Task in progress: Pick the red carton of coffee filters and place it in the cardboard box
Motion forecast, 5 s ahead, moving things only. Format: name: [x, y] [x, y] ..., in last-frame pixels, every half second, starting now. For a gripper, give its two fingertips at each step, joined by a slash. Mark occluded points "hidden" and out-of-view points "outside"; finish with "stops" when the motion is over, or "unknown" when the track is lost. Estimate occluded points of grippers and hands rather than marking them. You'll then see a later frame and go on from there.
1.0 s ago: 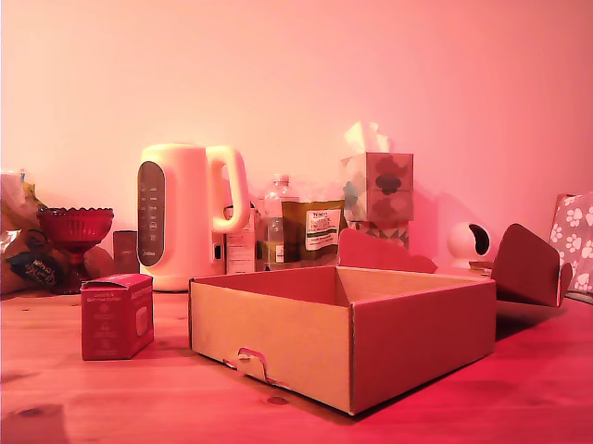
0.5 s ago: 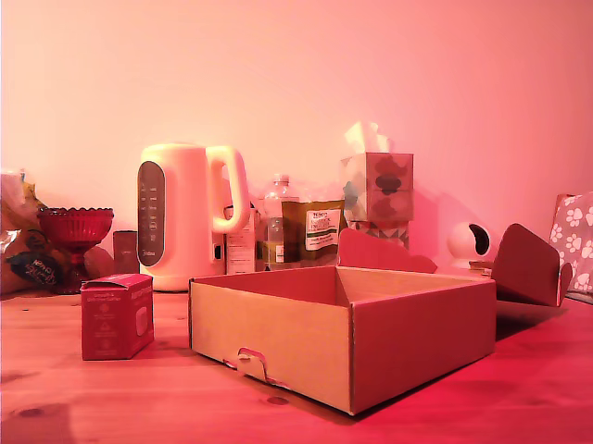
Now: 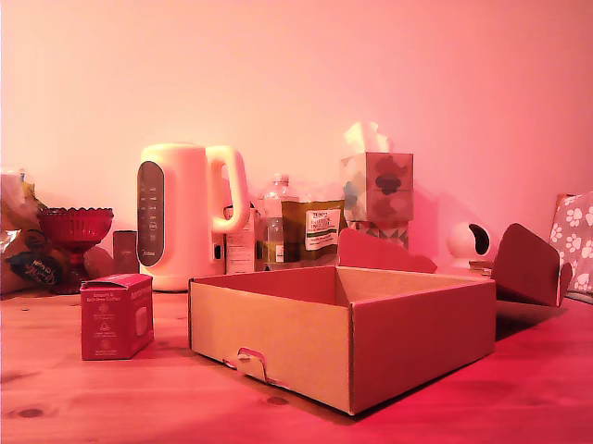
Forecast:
red carton of coffee filters: [117, 316] [117, 316] [117, 316] [117, 316] [117, 316] [117, 316] [110, 297] [117, 178] [218, 121] [308, 166] [331, 251]
black robot gripper: outside [20, 117]/[13, 125] [87, 194]/[65, 205] [122, 228]/[76, 238] [156, 262]/[88, 270] [156, 307]/[88, 315] [131, 303]/[98, 303] [130, 183]/[104, 185] [226, 124]/[201, 132] [322, 170]/[297, 176] [345, 251]/[314, 252]

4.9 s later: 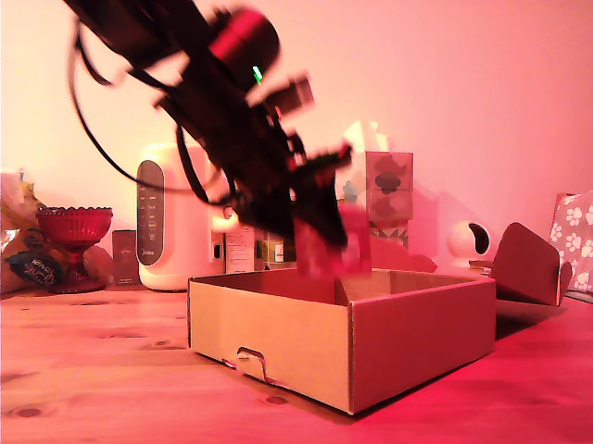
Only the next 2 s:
red carton of coffee filters: [332, 241] [326, 293] [325, 303] stops
black robot gripper: [344, 247]/[319, 247] [349, 269]/[296, 271] [297, 203]/[265, 209] [202, 148]/[192, 152] outside

